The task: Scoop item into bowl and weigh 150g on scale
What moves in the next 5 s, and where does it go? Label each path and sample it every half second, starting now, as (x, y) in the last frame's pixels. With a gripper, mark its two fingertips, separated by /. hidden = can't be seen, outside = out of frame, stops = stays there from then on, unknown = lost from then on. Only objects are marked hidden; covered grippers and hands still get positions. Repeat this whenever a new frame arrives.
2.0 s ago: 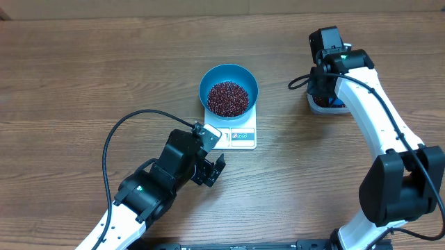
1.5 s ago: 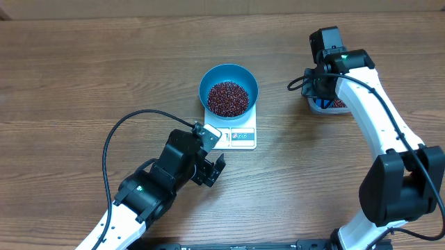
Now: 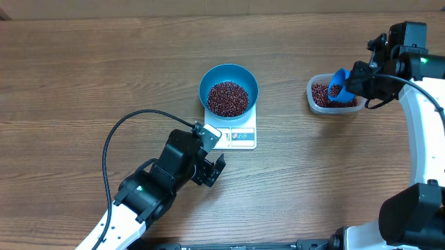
blue plastic scoop: (344, 86) (320, 78) (273, 74) (241, 77) (246, 68) (248, 64) stops
robot's right gripper: (350, 86)/(350, 86) (331, 80)/(331, 80) (286, 77)/(286, 77) (249, 84)/(249, 84) (254, 78)/(254, 78) (255, 73)/(255, 73) stops

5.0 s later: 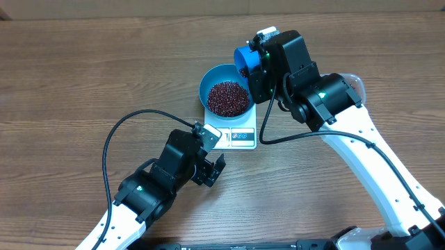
blue plastic scoop: (250, 61) (250, 62) (250, 62) (251, 61) (252, 61) (252, 61) (253, 61) (256, 61) (259, 67) (291, 55) (339, 65)
robot's right gripper: (256, 73)/(256, 73) (255, 74)/(255, 74) (255, 74)/(255, 74) (257, 73)/(257, 73) (258, 73)/(258, 73) (258, 74)/(258, 74) (260, 73)/(260, 73) (262, 72)/(262, 72) (260, 75)/(260, 75) (298, 60)/(298, 60) (345, 70)/(345, 70)

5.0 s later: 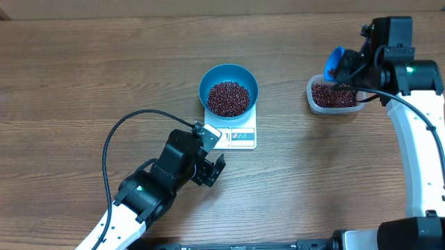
blue plastic scoop: (339, 65) (363, 58) hidden hidden (329, 93) (325, 95) stops
robot's right gripper: (345, 70)/(345, 70) (368, 71)/(368, 71) (363, 70)/(364, 70) (343, 80)/(343, 80) (336, 93)/(336, 93) (328, 80)/(343, 108) (327, 87)/(345, 117) (326, 88)/(346, 116) (318, 101)/(343, 125) (316, 113)/(352, 126) (347, 87)/(392, 101)

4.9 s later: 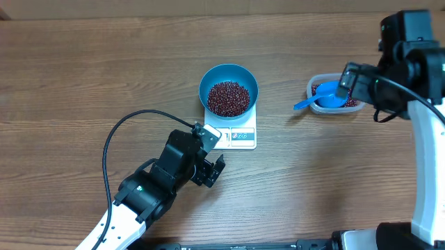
robot's left gripper: (191, 137)/(221, 157) (191, 137)/(221, 157) (191, 137)/(221, 158) (191, 137)/(221, 158) (186, 141)/(216, 162) (171, 133)/(205, 149) (134, 122)/(174, 134) (105, 132)/(149, 137) (116, 141)/(154, 144) (118, 145)/(155, 147) (118, 145)/(155, 147)
robot's right gripper: (342, 93)/(385, 106) (348, 87)/(393, 101) stops

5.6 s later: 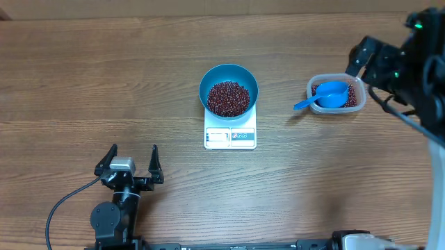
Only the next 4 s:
robot's right gripper: (355, 55)/(399, 72) (339, 51)/(376, 60) (324, 112)/(356, 111) (323, 135)/(355, 137) (317, 139)/(353, 138) stops

